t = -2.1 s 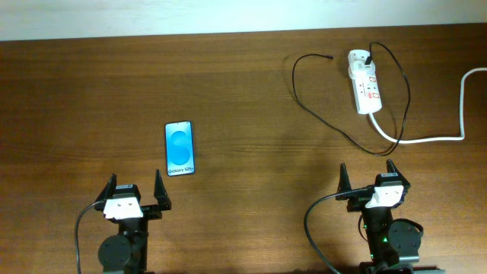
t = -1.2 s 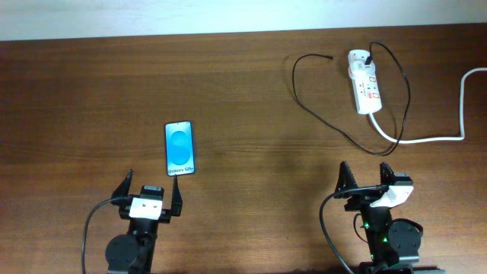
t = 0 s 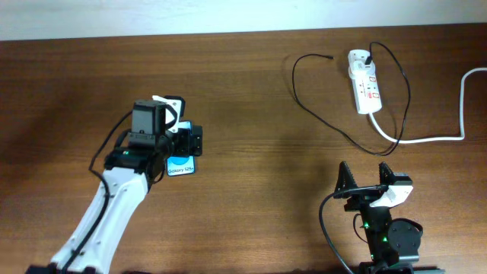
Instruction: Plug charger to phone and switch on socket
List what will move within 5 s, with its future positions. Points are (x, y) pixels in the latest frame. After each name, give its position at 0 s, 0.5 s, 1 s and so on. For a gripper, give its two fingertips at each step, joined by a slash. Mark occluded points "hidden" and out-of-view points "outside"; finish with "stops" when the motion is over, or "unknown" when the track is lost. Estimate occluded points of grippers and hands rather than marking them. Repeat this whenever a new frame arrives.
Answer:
blue-screen smartphone: (180, 148) (180, 148) (180, 148) (184, 147) (195, 143) (206, 140) (211, 137) (212, 136) (212, 136) (212, 134) (213, 132)
black charger cable: (342, 132) (342, 132) (342, 132) (342, 132) (342, 132) (342, 132) (342, 132) (342, 132) (342, 132) (344, 134) (351, 139)
robot's left gripper: (165, 132)/(200, 134) (163, 137)/(196, 137) (164, 147)/(195, 144) (167, 149)/(192, 147) (167, 138)/(193, 135) (195, 138)/(221, 131) (200, 137)/(224, 129) (200, 136)/(225, 127) (199, 135)/(224, 127) (200, 133)/(225, 125) (201, 129)/(225, 121)
robot's right gripper: (343, 164)/(378, 164) (343, 164)/(378, 164) (343, 164)/(378, 164) (343, 164)/(378, 164) (343, 164)/(378, 164) (333, 167)/(364, 164) (320, 169)/(343, 160) (313, 95)/(341, 102) (296, 48)/(309, 70) (303, 49)/(308, 58) (305, 75)/(305, 75)

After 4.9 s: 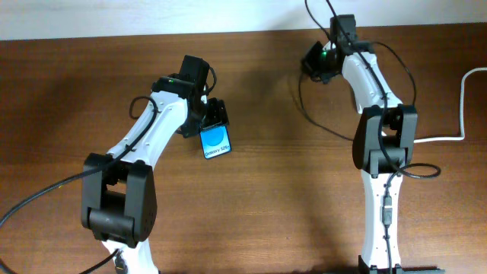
blue-screen smartphone: (212, 132) (214, 129) (214, 130) (216, 124) (219, 117) (231, 105) (225, 101) (226, 118) (236, 121) (240, 113) (250, 105)
black charger cable: (347, 137) (368, 146) (379, 153) (373, 156) (368, 160) (372, 168) stops
robot's left gripper: (201, 131)/(225, 123) (201, 128)/(225, 119) (201, 130)/(225, 121) (200, 130)/(225, 121) (194, 125)/(217, 113) (224, 108)/(241, 91) (217, 106)/(226, 80) (213, 121)/(231, 101) (223, 120)/(247, 109) (230, 119)/(249, 100) (238, 115)/(252, 91)
robot's right gripper: (302, 66)/(302, 66) (317, 95)/(318, 95) (309, 180)/(312, 179) (286, 160)/(306, 150) (259, 155)/(279, 142) (263, 118)/(285, 119) (297, 138)/(319, 152) (291, 129)/(314, 133) (246, 143)/(263, 128) (241, 125)/(257, 117) (253, 112)/(255, 112)

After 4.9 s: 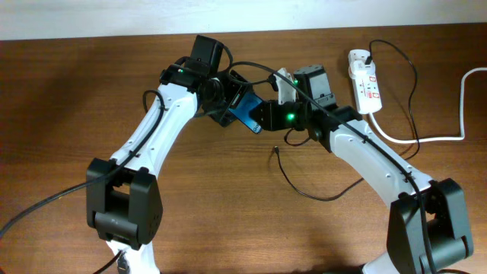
blue-screen smartphone: (245, 105) (269, 107) (283, 93) (285, 65) (287, 38) (282, 38) (263, 48) (241, 61) (228, 81) (228, 91) (226, 94)
robot's left gripper: (237, 115)/(252, 92) (222, 104)/(243, 84) (240, 75)/(263, 76) (261, 58)/(284, 45) (270, 38)/(279, 27) (268, 32)/(275, 23) (266, 33)/(274, 21) (263, 37)/(263, 37) (232, 63)/(232, 62) (232, 81)/(232, 80) (230, 85)/(230, 85)
robot's right gripper: (250, 114)/(258, 113) (278, 110)/(278, 110) (297, 101)/(297, 101) (302, 75)/(302, 75) (296, 46)/(296, 46) (289, 47)/(289, 47) (282, 53)/(282, 53) (291, 44)/(287, 70) (318, 94)/(324, 118) (307, 139)/(343, 135) (282, 140)/(316, 130)

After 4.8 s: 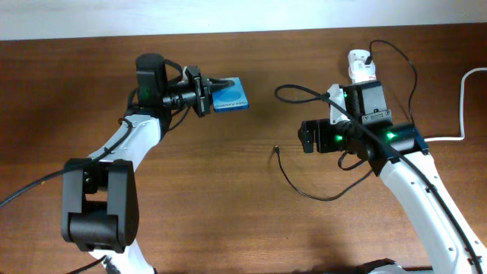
blue-screen smartphone: (228, 94) (222, 94) (215, 93) (215, 98) (223, 106) (226, 106) (226, 105) (225, 105) (229, 105) (233, 102) (233, 102)
black charger cable: (372, 168) (372, 168) (372, 168) (371, 168) (373, 170) (379, 176) (379, 176) (374, 169) (363, 164) (348, 164) (339, 164)
robot's left gripper: (233, 85)/(233, 84) (214, 83)/(214, 83) (211, 83)/(211, 82) (211, 83)/(211, 82) (229, 98)/(229, 97) (226, 95)/(226, 94) (225, 94)/(225, 93) (225, 93)/(225, 93) (233, 93)/(233, 93) (234, 85)/(234, 84) (234, 85)/(234, 84)
robot's right gripper: (299, 134)/(334, 130) (281, 156)/(308, 146) (278, 173)/(291, 166) (286, 179)/(286, 179) (294, 177)/(294, 177) (286, 200)/(300, 195) (284, 184)/(293, 181) (291, 176)/(292, 176) (288, 167)/(288, 167) (256, 170)/(256, 169) (248, 162)/(248, 162)

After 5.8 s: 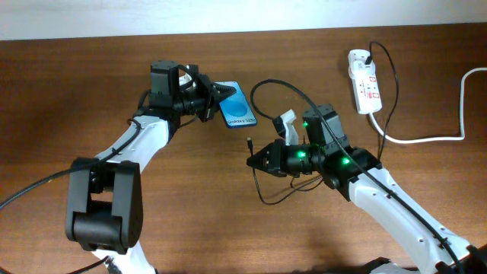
robot's right gripper: (248, 163)/(249, 163) (248, 167)/(248, 167) (245, 161)/(245, 161) (245, 157)/(245, 157) (244, 155)/(244, 156) (243, 154)/(244, 154) (243, 154)/(243, 154) (242, 155)/(242, 155) (241, 154)/(241, 154) (240, 156)/(240, 156) (245, 155)/(245, 155)

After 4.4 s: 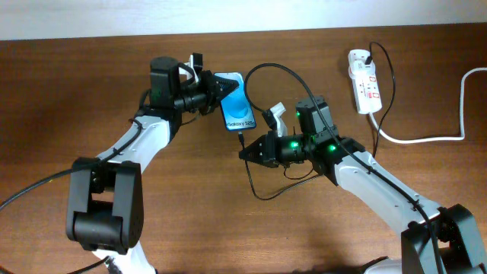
robot's right gripper: (241, 156)/(241, 156) (242, 157)/(242, 157) (245, 155)/(245, 155) (245, 151)/(245, 151) (243, 151)/(243, 151) (242, 149)/(242, 149) (239, 154)/(239, 154) (241, 152)/(241, 152) (242, 151)/(242, 151) (241, 149)/(241, 149) (241, 145)/(241, 145)

